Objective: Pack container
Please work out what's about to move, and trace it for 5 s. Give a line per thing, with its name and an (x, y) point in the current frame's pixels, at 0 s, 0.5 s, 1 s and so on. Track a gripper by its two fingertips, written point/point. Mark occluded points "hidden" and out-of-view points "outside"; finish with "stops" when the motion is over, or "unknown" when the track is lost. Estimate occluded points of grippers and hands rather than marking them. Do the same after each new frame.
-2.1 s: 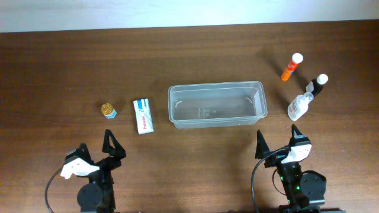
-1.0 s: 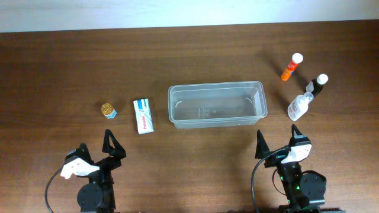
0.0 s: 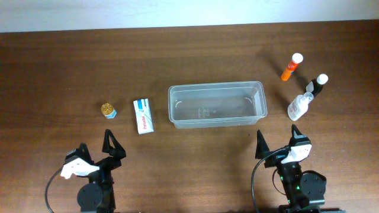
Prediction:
white Panadol box: (143, 116) (143, 116) (143, 116) (143, 116) (143, 116) (143, 116) (143, 116) (143, 116) (143, 116) (142, 117) (153, 114)
robot's left gripper: (84, 144)/(108, 131) (85, 143)/(109, 131) (106, 129)/(133, 133) (98, 129)/(132, 130) (123, 122)/(154, 122) (123, 115)/(152, 110) (129, 114)/(155, 108) (128, 120)/(154, 114) (131, 121)/(153, 116) (137, 120)/(147, 117) (134, 109)/(145, 107)

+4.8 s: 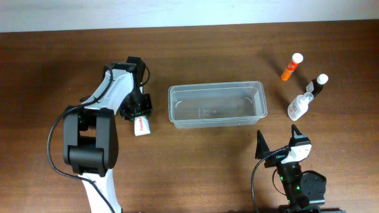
white Panadol box: (141, 118) (170, 108) (200, 97) (216, 92) (212, 97) (208, 102) (206, 106) stops
robot's left gripper: (136, 121)/(146, 118) (141, 84)/(153, 82) (195, 77)/(206, 83) (212, 87)/(220, 96) (211, 90)/(217, 100) (206, 99)/(209, 109) (197, 93)/(202, 106) (207, 91)/(211, 100) (178, 52)/(199, 69) (76, 86)/(114, 85) (74, 107)/(106, 99)

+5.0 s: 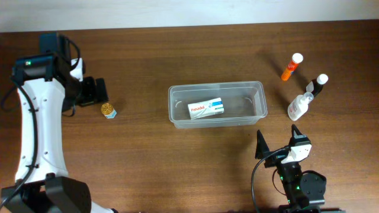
small gold-lidded jar: (108, 111) (108, 111) (108, 111) (108, 111) (106, 112) (104, 113) (101, 108) (103, 99) (113, 83) (142, 94) (170, 105)
robot's left gripper: (74, 107)/(106, 99) (83, 108)/(111, 99) (89, 111)/(116, 103) (93, 116)/(117, 109) (97, 115)/(112, 111) (99, 118)/(111, 115) (96, 109)/(107, 106) (96, 106)/(107, 103) (115, 76)/(127, 75) (177, 87)/(188, 89) (183, 106)/(194, 109)

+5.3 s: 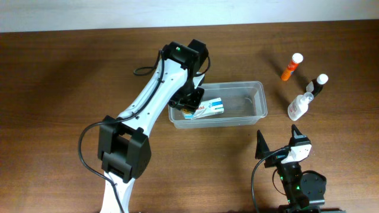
robot's left gripper: (184, 109)/(194, 112) (182, 105)/(192, 108) (182, 108)/(192, 111) (181, 111)/(191, 114) (180, 112)/(190, 114) (181, 109)/(191, 112) (178, 110)/(188, 113) (178, 112)/(188, 115) (176, 111)/(190, 115) (177, 107)/(191, 111) (169, 72)/(196, 78)

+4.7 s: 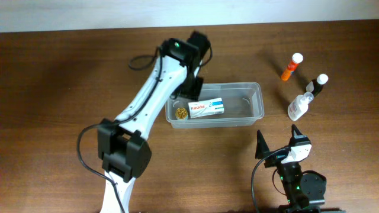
robot's left gripper: (178, 92)/(194, 96) (158, 68)/(190, 75) (101, 102)/(138, 104) (102, 122)/(135, 118) (103, 125)/(136, 122) stops
robot's right gripper: (259, 131)/(288, 127) (259, 131)/(288, 127) (259, 131)/(288, 127) (259, 131)/(288, 127) (248, 136)/(272, 127) (273, 133)/(309, 123) (297, 112)/(339, 110) (284, 98)/(319, 92) (294, 92)/(327, 90) (288, 96)/(318, 94) (294, 99)/(322, 98)

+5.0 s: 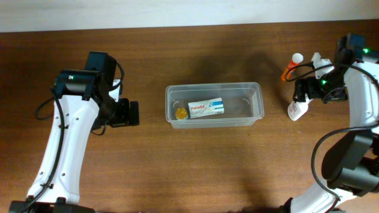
white bottle: (300, 106) (300, 106) (300, 106) (300, 106) (300, 106) (300, 105) (300, 104) (290, 99) (280, 95) (269, 91) (257, 88)
robot's right gripper: (294, 99)/(321, 98) (290, 103)/(316, 102) (292, 103)/(313, 103) (291, 105)/(311, 105) (295, 105)/(307, 105) (297, 103)/(306, 103) (300, 96)/(306, 96) (300, 91)/(306, 92) (282, 83)/(289, 82) (264, 73)/(270, 73) (254, 80)/(260, 79)

